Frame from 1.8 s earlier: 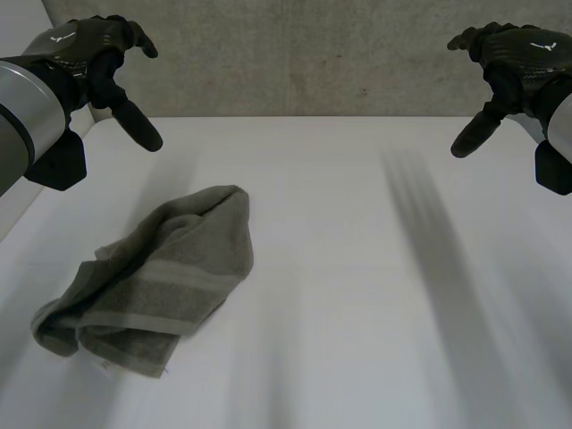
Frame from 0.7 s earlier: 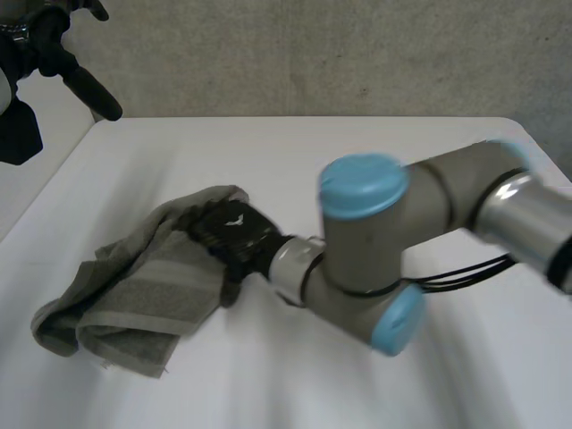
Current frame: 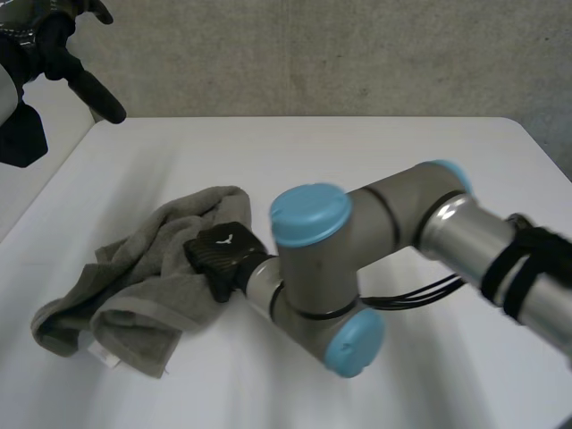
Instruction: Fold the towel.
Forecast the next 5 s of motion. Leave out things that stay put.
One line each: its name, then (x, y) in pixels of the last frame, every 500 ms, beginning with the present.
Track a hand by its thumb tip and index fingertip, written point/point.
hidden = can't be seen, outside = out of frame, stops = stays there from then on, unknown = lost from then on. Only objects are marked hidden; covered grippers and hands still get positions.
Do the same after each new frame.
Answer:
grey towel: (153, 278) (259, 274) (311, 271) (325, 268) (331, 267) (331, 267) (331, 267) (322, 256) (335, 258) (331, 261) (331, 261)
left hand: (121, 119)/(109, 21) (184, 238)/(201, 163) (210, 290)/(237, 223) (211, 297)/(236, 228) (207, 282)/(228, 215) (202, 271)/(219, 206) (199, 269)/(216, 204) (187, 259)/(210, 213) (179, 351)/(213, 274) (158, 384)/(202, 313) (167, 383)/(207, 313)
right hand: (220, 298)/(193, 265) (387, 262)/(365, 237) (438, 282)/(408, 242) (411, 338)/(366, 270) (386, 363)/(342, 299) (371, 360)/(338, 318) (370, 354)/(342, 323) (420, 273)/(402, 248) (478, 248)/(465, 225) (473, 257)/(459, 233) (471, 258)/(457, 235)

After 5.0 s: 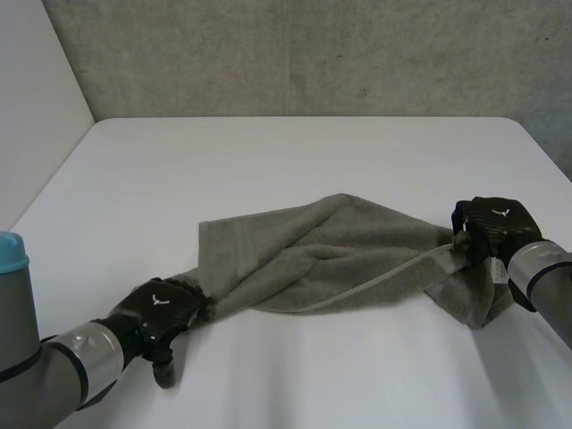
grey towel: (331, 261) (329, 260) (327, 260) (326, 259) (326, 259) (326, 259) (326, 257) (326, 256) (310, 126) (297, 133) (299, 194)
left hand: (167, 383)/(207, 313) (161, 361)/(198, 290) (155, 338)/(189, 267) (154, 327)/(186, 256) (162, 334)/(193, 263) (168, 322)/(192, 268) (158, 285)/(176, 253) (156, 245)/(170, 232) outside (189, 235)/(196, 214) (188, 239)/(194, 217)
right hand: (471, 258)/(457, 235) (471, 261)/(456, 237) (470, 264)/(456, 240) (470, 267)/(456, 242) (470, 268)/(455, 243) (470, 270)/(455, 245) (474, 269)/(454, 247) (462, 248)/(442, 231) outside (426, 229)/(402, 202) (441, 222)/(421, 196)

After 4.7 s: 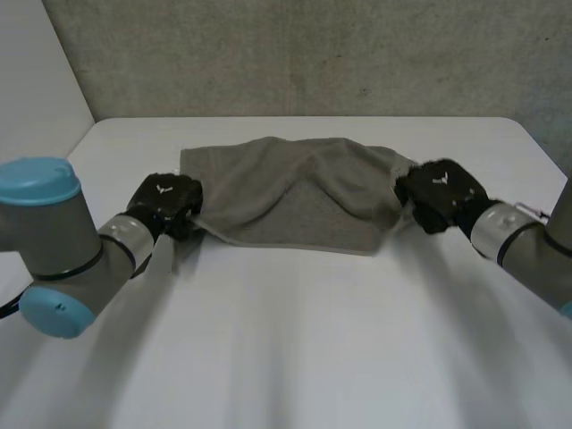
grey towel: (295, 195) (302, 193) (310, 192) (317, 190) (322, 202) (327, 213) (329, 220) (320, 212) (312, 204) stops
left hand: (189, 235)/(196, 214) (187, 241)/(193, 219) (184, 248)/(190, 223) (181, 254)/(188, 228) (170, 225)/(177, 202) (159, 196)/(167, 176) (148, 172)/(157, 155) (139, 169)/(147, 151) (129, 166)/(137, 147) (143, 172)/(152, 151) (164, 172)/(171, 151)
right hand: (426, 229)/(402, 202) (451, 218)/(433, 193) (476, 207)/(464, 183) (501, 197)/(495, 174) (507, 192)/(497, 169) (514, 186)/(498, 164) (518, 180)/(500, 158) (519, 171)/(502, 149) (519, 161)/(505, 140) (505, 173)/(488, 149) (470, 178)/(456, 156)

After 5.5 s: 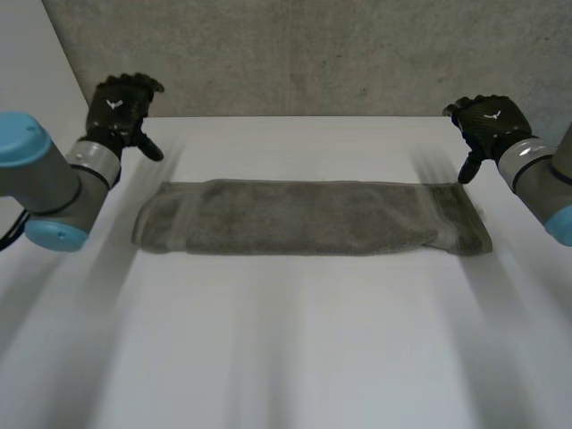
grey towel: (312, 217) (312, 217) (312, 217) (317, 217) (433, 230) (380, 231) (377, 232) (375, 234) (373, 235) (399, 234) (399, 234)
left hand: (159, 157)/(162, 90) (170, 202)/(181, 126) (189, 244)/(194, 173) (187, 246)/(191, 174) (185, 248)/(189, 173) (185, 251)/(189, 177) (187, 253)/(191, 179) (189, 255)/(193, 181) (190, 256)/(196, 183) (192, 261)/(198, 188) (192, 261)/(198, 188)
right hand: (463, 181)/(445, 114) (470, 235)/(445, 171) (469, 257)/(456, 217) (483, 245)/(470, 221) outside (329, 223)/(305, 185) (365, 237)/(340, 198) (402, 250)/(375, 211) (438, 263)/(410, 224) (479, 283)/(450, 237) (492, 259)/(467, 225)

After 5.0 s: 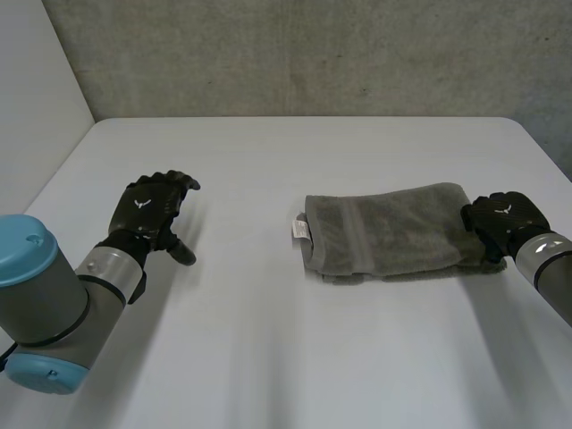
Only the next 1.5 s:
grey towel: (399, 234) (399, 234) (398, 232) (349, 235)
left hand: (192, 261)/(198, 188) (195, 263)/(200, 189) (193, 255)/(198, 180) (210, 208)/(216, 123)
right hand: (492, 259)/(467, 225) (499, 265)/(478, 235) (484, 230)/(463, 194) (327, 274)/(294, 235)

